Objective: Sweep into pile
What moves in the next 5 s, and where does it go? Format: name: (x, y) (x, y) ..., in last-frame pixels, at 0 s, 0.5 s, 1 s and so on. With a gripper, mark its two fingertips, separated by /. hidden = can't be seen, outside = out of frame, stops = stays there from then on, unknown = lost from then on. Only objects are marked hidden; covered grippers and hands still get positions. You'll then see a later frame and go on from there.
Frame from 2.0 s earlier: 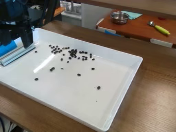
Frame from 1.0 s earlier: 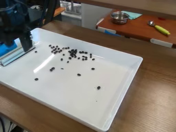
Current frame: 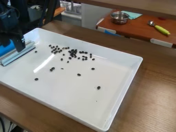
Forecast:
silver aluminum bar: (17, 54) (17, 54) (17, 54) (19, 55) (30, 61) (42, 68) (56, 76) (74, 86) (90, 96) (98, 100) (79, 81)
white plastic tray: (67, 73) (67, 73) (67, 73) (69, 74) (71, 74) (72, 75) (75, 76) stops
dark coffee beans: (71, 56) (71, 56) (71, 56) (72, 57) (74, 57) (76, 58) (79, 59) (81, 61) (82, 62) stops
black robot gripper: (5, 47)/(19, 52) (5, 49)/(18, 54) (8, 51)/(19, 57) (11, 54)/(19, 58) (22, 60)/(29, 64) (34, 66)/(42, 71) (48, 74)/(57, 79) (67, 84)/(76, 89) (83, 94)/(93, 98) (90, 97)/(101, 101) (70, 81)/(80, 85)

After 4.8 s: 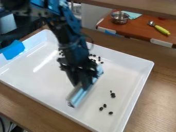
silver aluminum bar: (85, 86) (70, 74) (55, 62) (44, 53) (48, 55) (55, 57) (62, 60) (79, 68) (93, 73) (102, 75) (113, 79)
white plastic tray: (76, 77) (76, 77) (76, 77) (76, 77) (76, 77) (76, 77) (82, 79) (82, 79) (82, 79) (82, 79) (83, 78)
dark coffee beans: (83, 63) (83, 63) (83, 63) (83, 63) (83, 63) (84, 63) (90, 65) (98, 69) (106, 73) (112, 75) (119, 78)
black robot gripper: (76, 86)/(86, 90) (62, 74)/(71, 77) (47, 61)/(56, 64) (37, 52)/(46, 55) (42, 54)/(50, 57) (49, 56)/(58, 59) (57, 57)/(65, 61) (74, 65)/(83, 71) (87, 71)/(97, 76) (96, 73)/(107, 78) (107, 77)/(118, 83)

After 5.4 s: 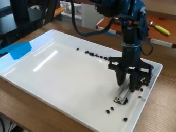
silver aluminum bar: (126, 88) (109, 79) (86, 68) (64, 58) (62, 56) (73, 60) (87, 66) (101, 73) (113, 80) (111, 77) (101, 71)
dark coffee beans: (128, 81) (128, 81) (128, 81) (128, 81) (128, 81) (128, 81) (130, 82) (133, 83) (135, 84) stops
black robot gripper: (120, 86)/(132, 91) (103, 76)/(113, 80) (81, 66)/(90, 69) (58, 56)/(67, 58) (57, 54)/(65, 57) (68, 58)/(76, 62) (82, 64)/(91, 68) (97, 72)/(106, 75) (108, 78)/(118, 82) (106, 76)/(116, 79) (96, 69)/(106, 72)

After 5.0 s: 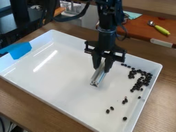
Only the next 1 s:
silver aluminum bar: (101, 71) (103, 73) (112, 76)
black robot gripper: (96, 69)/(106, 72) (98, 71)/(108, 75) (107, 75)/(117, 78)

